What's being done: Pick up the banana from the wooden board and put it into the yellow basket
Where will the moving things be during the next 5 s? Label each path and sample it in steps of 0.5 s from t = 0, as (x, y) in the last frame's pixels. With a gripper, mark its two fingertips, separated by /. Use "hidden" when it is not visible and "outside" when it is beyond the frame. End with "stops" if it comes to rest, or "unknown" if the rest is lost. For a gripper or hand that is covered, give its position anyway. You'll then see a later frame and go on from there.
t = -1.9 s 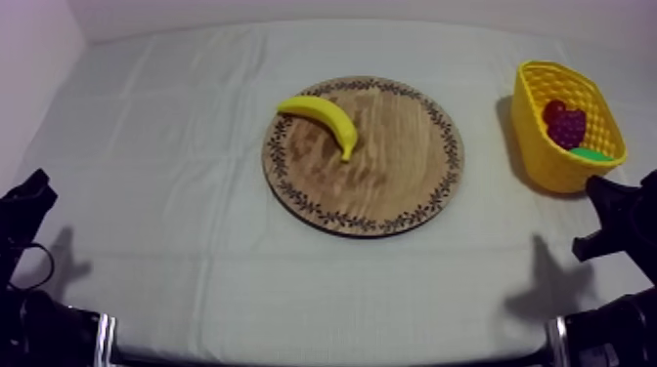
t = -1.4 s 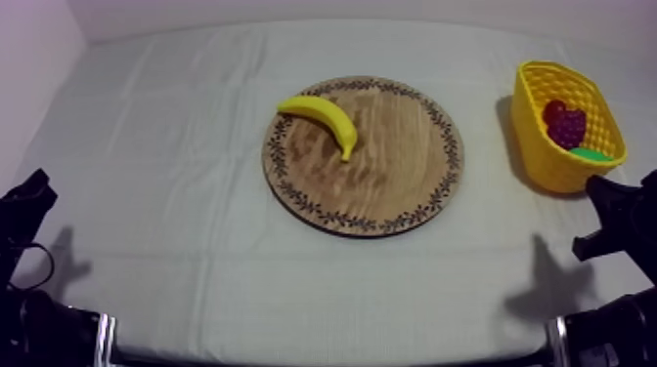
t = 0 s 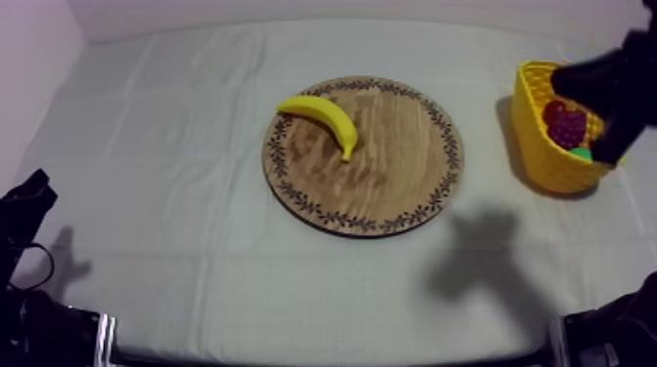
yellow banana: (326, 116) (326, 116) (326, 116) (326, 116) (326, 116) (326, 116) (326, 116) (326, 116) (328, 113) (331, 108) (346, 89)
robot's right gripper: (560, 77)/(560, 76) outside (377, 11)/(377, 11) (360, 33)/(370, 18) (345, 67)/(383, 13) (325, 110)/(361, 57) (307, 131)/(340, 82) (298, 123)/(331, 79) (315, 126)/(341, 89) (323, 117)/(335, 100) (325, 85)/(339, 68)

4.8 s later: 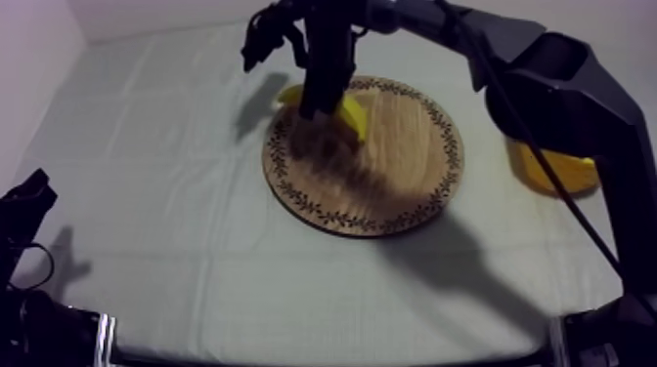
yellow banana: (333, 105) (366, 66) (399, 28) (504, 14) (579, 27) (572, 57) (565, 88) (557, 119) (551, 125) hidden hidden
robot's right gripper: (323, 105)/(335, 88) (341, 52)/(357, 35) (391, 28)/(409, 11) (494, 12)/(512, 2) (576, 28)/(594, 22) (579, 59)/(597, 53) (554, 87)/(572, 83) (540, 110)/(571, 102) (539, 107)/(586, 94) (562, 83)/(609, 70) (575, 82)/(625, 67)

